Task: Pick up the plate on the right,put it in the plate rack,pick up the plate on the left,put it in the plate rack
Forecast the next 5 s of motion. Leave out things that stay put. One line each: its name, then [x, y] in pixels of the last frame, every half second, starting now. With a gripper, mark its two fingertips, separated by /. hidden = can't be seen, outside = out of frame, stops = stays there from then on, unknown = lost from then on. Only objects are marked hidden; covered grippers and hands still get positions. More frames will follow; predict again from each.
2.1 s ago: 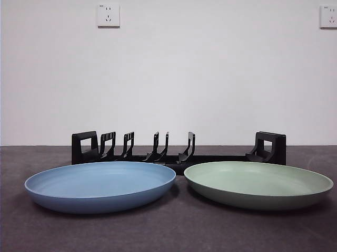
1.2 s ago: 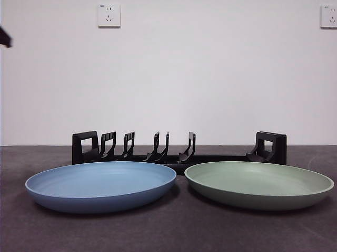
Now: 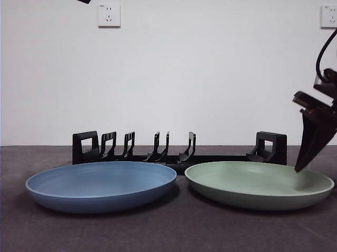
green plate: [259, 185] [259, 185] [261, 170] [260, 129] [244, 95] [239, 89] [233, 91] [210, 91] [177, 61] [141, 49] [121, 65]
left gripper: [108, 0]/[88, 2] [109, 1]/[91, 7] [138, 32]/[131, 39] [200, 71]/[190, 80] [231, 102]/[221, 109] [231, 98]/[221, 105] [233, 95]/[224, 103] [222, 85]/[214, 92] [197, 35]/[192, 41] [148, 8]/[145, 10] [127, 25]/[123, 26]
right gripper: [296, 171]/[332, 190] [311, 190]/[325, 194] [315, 166]/[322, 172] [318, 126]/[323, 133] [305, 98]/[309, 107] [300, 96]/[302, 105] [292, 82]/[302, 95] [278, 38]/[304, 62] [304, 0]/[325, 13] [308, 0]/[328, 14] [308, 0]/[328, 15]

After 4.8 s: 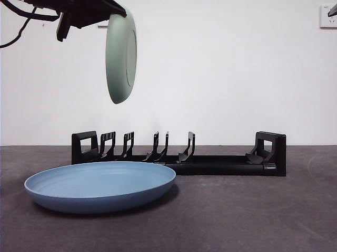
green plate: [121, 55] [121, 78] [120, 112] [119, 120] stops
blue plate: [101, 187] [101, 187] [101, 187] [101, 187] [101, 187] [101, 187] [101, 187] [101, 186] [113, 173] [140, 137] [170, 87]
left gripper: [126, 14]/[123, 15] [127, 38]/[123, 39] [130, 73]/[125, 73] [131, 81]/[126, 82] [139, 61]/[122, 76] [130, 7]/[112, 14] outside outside outside outside [173, 61]/[158, 73]
right gripper: [308, 0]/[328, 15] [308, 0]/[329, 16] [308, 0]/[331, 18] [302, 0]/[329, 22] [282, 3]/[323, 34] [239, 41]/[276, 79] [173, 141]/[203, 163] [160, 166]/[182, 182] [179, 173]/[189, 182] [209, 150]/[213, 156] [241, 98]/[247, 107]

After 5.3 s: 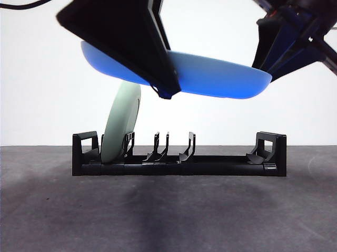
blue plate: [176, 70] [192, 78] [208, 31] [190, 29] [183, 58] [178, 68] [181, 91] [183, 107] [186, 116] [189, 121] [189, 121]
left gripper: [180, 88]/[168, 98] [197, 76]/[186, 85] [237, 25]/[229, 36] outside [190, 13]/[185, 14] [187, 26]/[183, 26] [191, 50]/[187, 51] [196, 68]/[192, 68] [198, 77]/[190, 79] [207, 69]/[194, 77] [221, 47]/[206, 59]
right gripper: [251, 78]/[257, 87] [237, 46]/[271, 67] [266, 0]/[301, 17] outside outside outside outside outside outside outside outside

